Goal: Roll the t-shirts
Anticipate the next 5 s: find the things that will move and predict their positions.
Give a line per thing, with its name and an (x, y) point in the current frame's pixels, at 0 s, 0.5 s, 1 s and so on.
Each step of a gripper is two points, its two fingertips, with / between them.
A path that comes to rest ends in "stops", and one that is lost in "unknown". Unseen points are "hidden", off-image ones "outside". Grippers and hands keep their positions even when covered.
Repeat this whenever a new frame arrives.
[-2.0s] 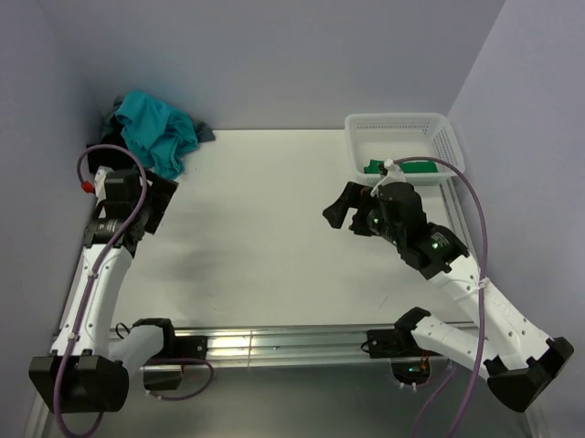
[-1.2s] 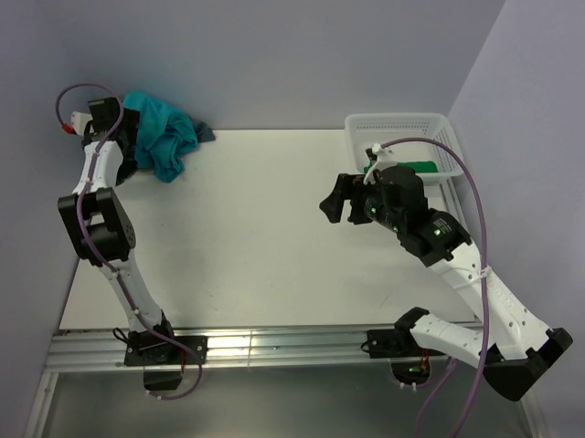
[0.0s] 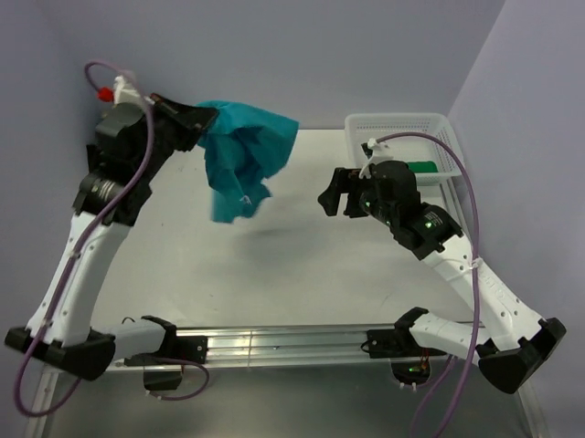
teal t-shirt: (245, 155) (251, 185) (258, 215) (263, 242) (273, 242) (287, 243) (273, 239) (247, 235) (241, 233) stops
robot's left gripper: (215, 109)/(215, 109) (227, 179)/(248, 158) (202, 233)/(220, 212) (224, 261)/(241, 242) (230, 277)/(246, 261) (264, 273)/(280, 264) (254, 263)/(254, 263) (197, 238)/(197, 238) (175, 246)/(190, 236) (194, 301)/(209, 289) (203, 302)/(215, 293)
robot's right gripper: (321, 197)/(348, 195) (306, 207)/(330, 204) (284, 243)/(305, 241) (279, 244)/(292, 245) (320, 217)/(320, 217) (323, 217)/(323, 217) (325, 218)/(325, 218) (330, 234)/(330, 234) (328, 231)/(346, 232) (320, 232)/(337, 234) (317, 230)/(334, 232)

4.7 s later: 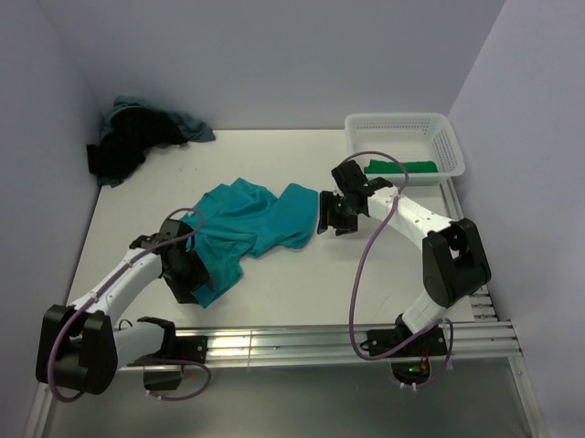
teal t-shirt: (240, 233) (243, 232) (244, 225) (250, 221) (251, 217) (234, 208) (222, 203) (222, 204) (236, 218) (246, 219) (233, 225)
robot's left gripper: (198, 301)/(214, 290) (211, 297)/(211, 297) (213, 264)/(213, 264) (200, 240)/(200, 240) (175, 181)/(175, 181) (171, 127)/(171, 127) (174, 136)/(174, 136) (152, 141)/(152, 141) (136, 185)/(136, 185) (144, 190)/(144, 190) (142, 184)/(142, 184)
robot's right gripper: (319, 232)/(335, 233) (309, 224)/(326, 226) (273, 203)/(291, 202) (282, 206)/(282, 206) (323, 226)/(334, 225) (302, 208)/(322, 208) (255, 208)/(274, 208) (254, 199)/(254, 199) (276, 170)/(276, 170) (242, 172)/(263, 175) (264, 225)/(276, 221)

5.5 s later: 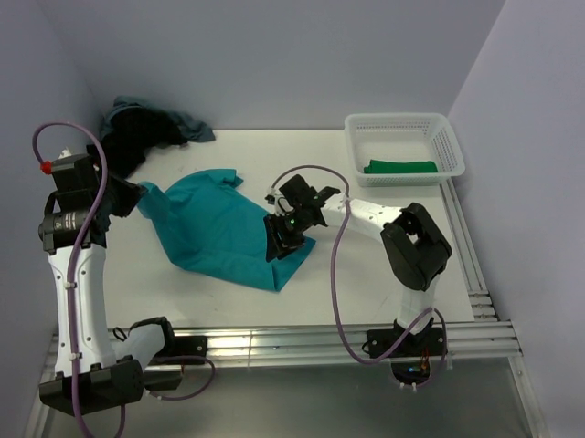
teal t-shirt: (221, 230) (221, 230) (223, 213) (228, 224) (229, 229) (229, 229) (229, 229) (229, 229) (229, 229) (229, 228) (225, 199)
robot's left gripper: (144, 188)/(144, 188) (144, 188)/(144, 188) (147, 183)/(147, 183) (153, 203)/(153, 203) (154, 220)/(154, 220) (154, 224)/(154, 224) (153, 222)/(153, 222) (154, 222)/(154, 222) (154, 222)/(154, 222) (152, 216)/(152, 216) (131, 143)/(131, 143)
robot's right gripper: (267, 260)/(277, 258) (263, 273)/(270, 272) (289, 211)/(289, 211) (297, 286)/(306, 276) (276, 271)/(287, 265) (266, 252)/(274, 248) (274, 260)/(283, 255) (272, 266)/(281, 260) (277, 263)/(282, 260) (285, 252)/(285, 252) (306, 158)/(306, 158)

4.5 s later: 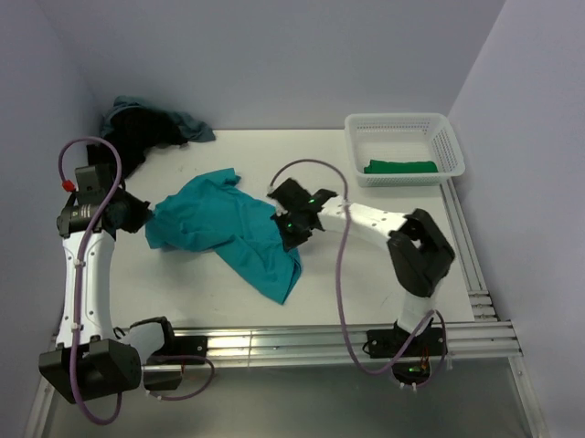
teal t-shirt: (229, 228) (224, 197) (219, 171) (230, 232) (229, 161) (237, 146) (256, 211) (263, 232) (263, 229) stops
robot's left gripper: (151, 214)/(151, 214) (129, 139)/(129, 139) (43, 134)/(43, 134) (101, 113)/(101, 113) (92, 38)/(92, 38) (146, 172)/(146, 172) (182, 266)/(182, 266) (187, 274)/(187, 274) (177, 261)/(177, 261) (177, 251)/(177, 251) (187, 244)/(187, 244)
robot's right gripper: (287, 248)/(287, 248) (306, 153)/(306, 153) (396, 141)/(396, 141) (347, 123)/(347, 123) (344, 56)/(344, 56) (336, 161)/(336, 161) (345, 253)/(345, 253) (354, 270)/(354, 270) (357, 268)/(357, 268) (356, 261)/(356, 261) (356, 257)/(356, 257)

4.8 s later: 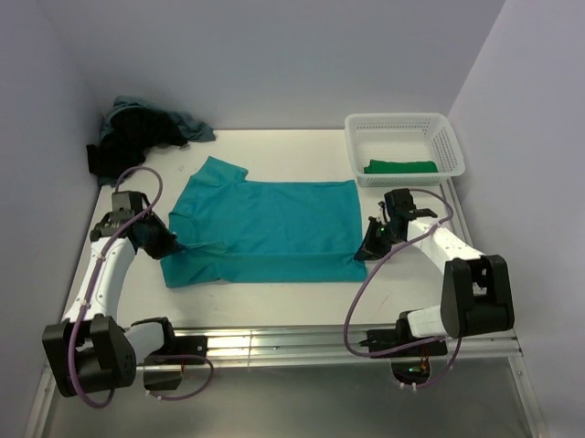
robot's left gripper: (181, 247)/(181, 247) (185, 235)/(185, 235) (188, 235)/(188, 235) (190, 231)/(190, 231) (192, 230)/(192, 230) (192, 224)/(192, 224) (178, 233)/(203, 218) (164, 250)/(190, 232) (168, 264)/(190, 245) (179, 272)/(190, 262) (176, 269)/(185, 263)
robot's right gripper: (356, 258)/(356, 258) (355, 253)/(355, 253) (354, 250)/(354, 250) (354, 248)/(354, 248) (354, 242)/(354, 242) (353, 236)/(353, 236) (347, 228)/(362, 235) (354, 249)/(370, 257) (360, 261)/(363, 263) (364, 259)/(364, 259) (369, 258)/(369, 258)

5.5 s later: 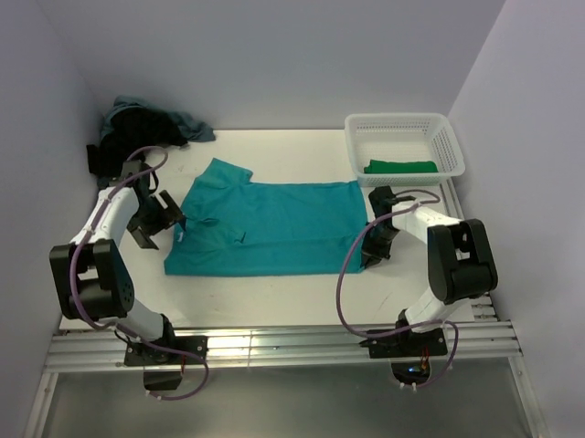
teal t-shirt: (265, 225) (265, 230) (265, 230) (265, 230) (265, 230) (262, 231) (256, 233) (247, 235) stops
robot's left gripper: (159, 248)/(183, 230) (157, 236)/(180, 219) (163, 212)/(183, 198) (172, 212)/(186, 203) (175, 214)/(188, 206) (181, 212)/(181, 212) (177, 215)/(177, 215) (155, 227)/(155, 227) (137, 225)/(157, 213) (131, 181)/(151, 166) (150, 175)/(170, 162)
robot's right gripper: (363, 267)/(363, 267) (358, 253)/(374, 258) (354, 219)/(366, 223) (358, 220)/(365, 222) (358, 222)/(364, 224) (357, 221)/(365, 223) (352, 212)/(360, 214) (335, 197)/(342, 198) (320, 177)/(328, 178) (323, 182)/(334, 184) (325, 184)/(331, 184)

